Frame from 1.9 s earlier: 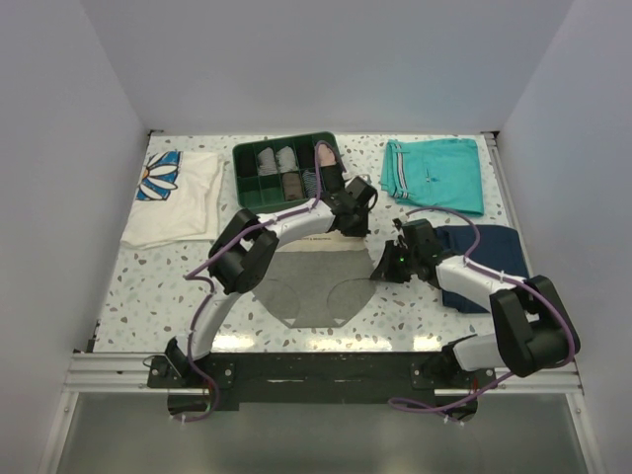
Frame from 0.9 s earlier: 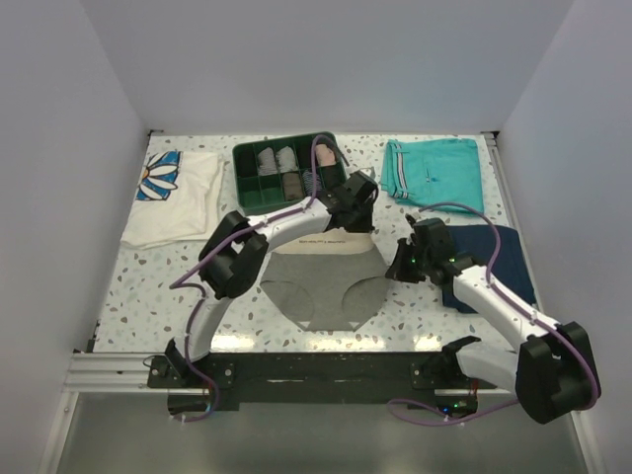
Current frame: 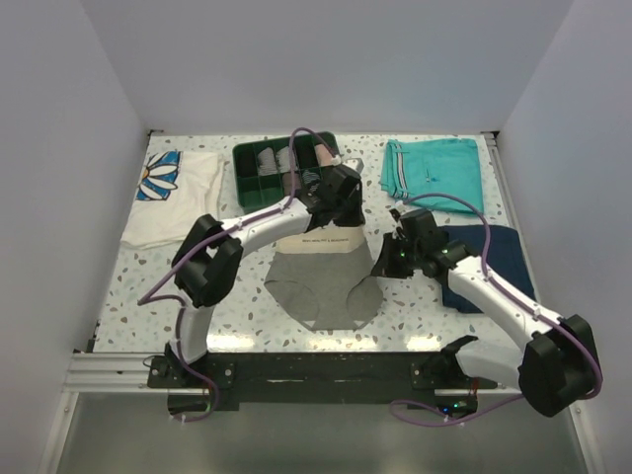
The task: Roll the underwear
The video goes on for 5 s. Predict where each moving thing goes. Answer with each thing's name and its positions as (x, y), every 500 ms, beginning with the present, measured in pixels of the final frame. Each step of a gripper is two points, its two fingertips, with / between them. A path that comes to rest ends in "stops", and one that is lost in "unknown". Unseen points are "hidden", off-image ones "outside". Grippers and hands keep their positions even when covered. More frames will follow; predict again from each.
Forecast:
grey underwear with cream waistband: (324, 277) (318, 278) (311, 278) (305, 278) (303, 278) (301, 277) stops
robot's left gripper: (364, 221)/(364, 221) (339, 218)/(339, 218) (312, 226)/(312, 226) (291, 229)/(291, 229) (287, 229)/(287, 229) (280, 229)/(280, 229) (277, 230)/(277, 230) (269, 229)/(275, 228) (266, 223)/(273, 222) (273, 233)/(278, 232) (276, 232)/(278, 232)
robot's right gripper: (372, 273)/(373, 273) (348, 270)/(348, 270) (312, 277)/(312, 277) (295, 275)/(295, 275) (284, 277)/(284, 277) (278, 278)/(279, 278) (271, 275)/(272, 275) (264, 279)/(275, 279) (312, 251)/(324, 251) (319, 275)/(330, 275) (312, 283)/(321, 283)

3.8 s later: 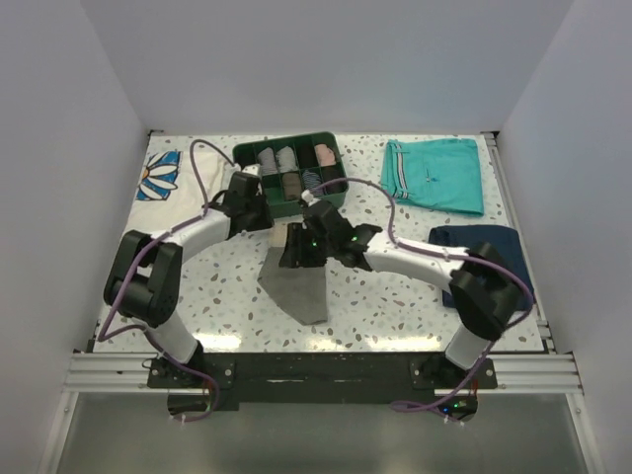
robot's left gripper: (265, 223)/(273, 222) (269, 229)/(275, 228) (275, 233)/(280, 232) (277, 232)/(277, 232) (273, 222)/(273, 222) (267, 227)/(267, 227) (259, 231)/(268, 229) (255, 229)/(267, 227) (261, 223)/(266, 222) stops
robot's right gripper: (282, 263)/(295, 262) (322, 271)/(333, 272) (314, 277)/(324, 278) (314, 290)/(322, 290) (314, 290)/(322, 291) (314, 291)/(323, 291) (316, 293)/(325, 293) (316, 293)/(326, 293) (311, 300)/(320, 299) stops

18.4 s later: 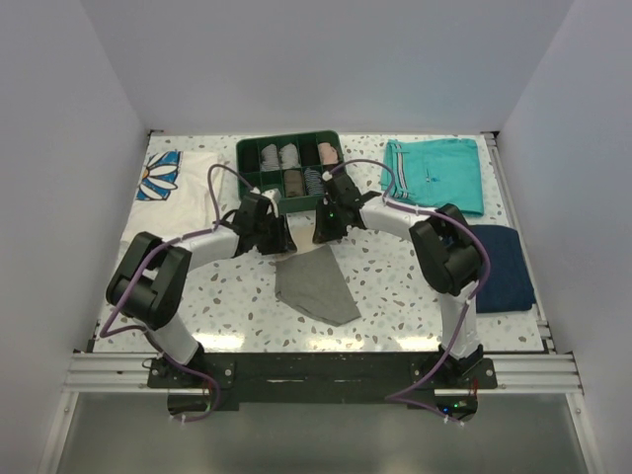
robot's left gripper: (286, 249)/(296, 248) (286, 249)/(295, 248) (269, 231)/(297, 227) (255, 240)/(280, 233) (265, 241)/(281, 236) (273, 238)/(282, 235) (275, 238)/(278, 237) stops
robot's right gripper: (315, 239)/(319, 240) (318, 236)/(324, 237) (314, 226)/(329, 226) (325, 250)/(351, 251) (313, 277)/(332, 274) (306, 285)/(323, 281) (303, 287)/(320, 283) (290, 293)/(307, 287) (275, 295)/(288, 289) stops

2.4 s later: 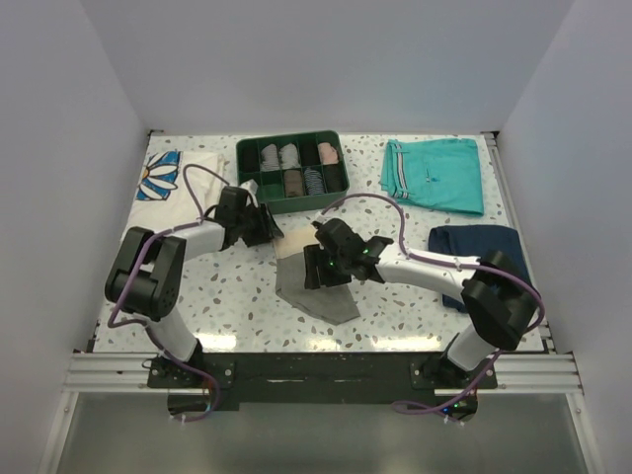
robot's left gripper: (270, 239)/(283, 235) (275, 238)/(279, 236) (275, 239)/(277, 238) (275, 239)/(275, 239) (275, 239)/(275, 239) (275, 239)/(275, 239) (275, 239)/(275, 239) (275, 240)/(275, 240) (267, 248)/(267, 248) (259, 251)/(259, 251) (263, 240)/(263, 240)
robot's right gripper: (307, 285)/(325, 281) (305, 287)/(322, 283) (294, 290)/(311, 284) (280, 291)/(294, 285) (273, 300)/(287, 292) (274, 296)/(287, 289) (278, 294)/(285, 289) (279, 292)/(284, 290) (283, 296)/(285, 295) (282, 300)/(284, 299) (290, 295)/(292, 295)

